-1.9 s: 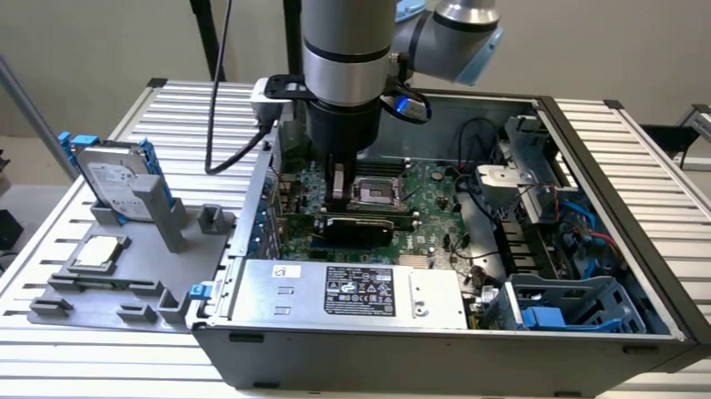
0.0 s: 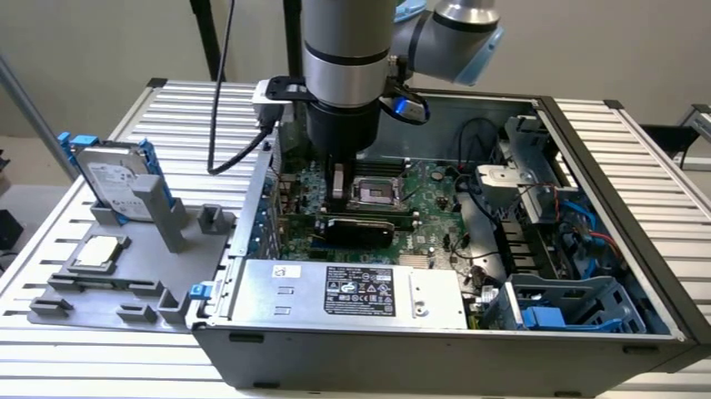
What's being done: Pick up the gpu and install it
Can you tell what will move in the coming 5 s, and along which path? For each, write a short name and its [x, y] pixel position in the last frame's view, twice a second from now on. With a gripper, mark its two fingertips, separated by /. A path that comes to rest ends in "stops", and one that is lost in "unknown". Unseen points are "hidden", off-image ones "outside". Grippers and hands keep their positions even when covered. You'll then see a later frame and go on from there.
gripper: [339, 209]/[339, 210] [336, 205]/[336, 206] [325, 205]/[325, 205] [314, 204]/[314, 204] [303, 203]/[303, 203] [293, 202]/[293, 203] [285, 202]/[285, 203] stops

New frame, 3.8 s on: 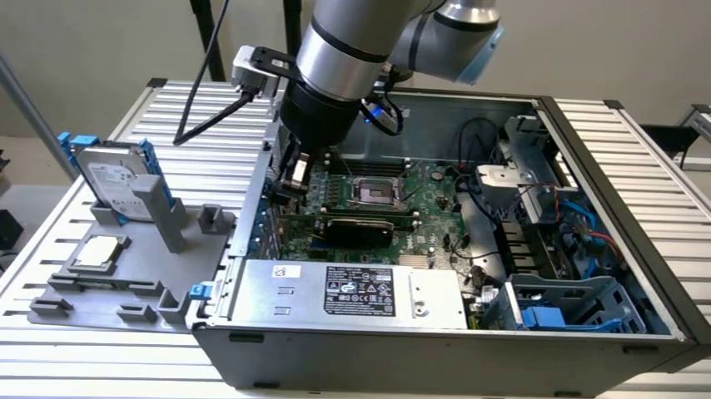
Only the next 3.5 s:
gripper: [280, 202]/[280, 203] [280, 202]/[280, 203] [280, 204]/[280, 204] [284, 202]/[284, 202] [295, 203]/[295, 203] [310, 205]/[310, 206] [326, 207]/[326, 207] [337, 208]/[337, 208]

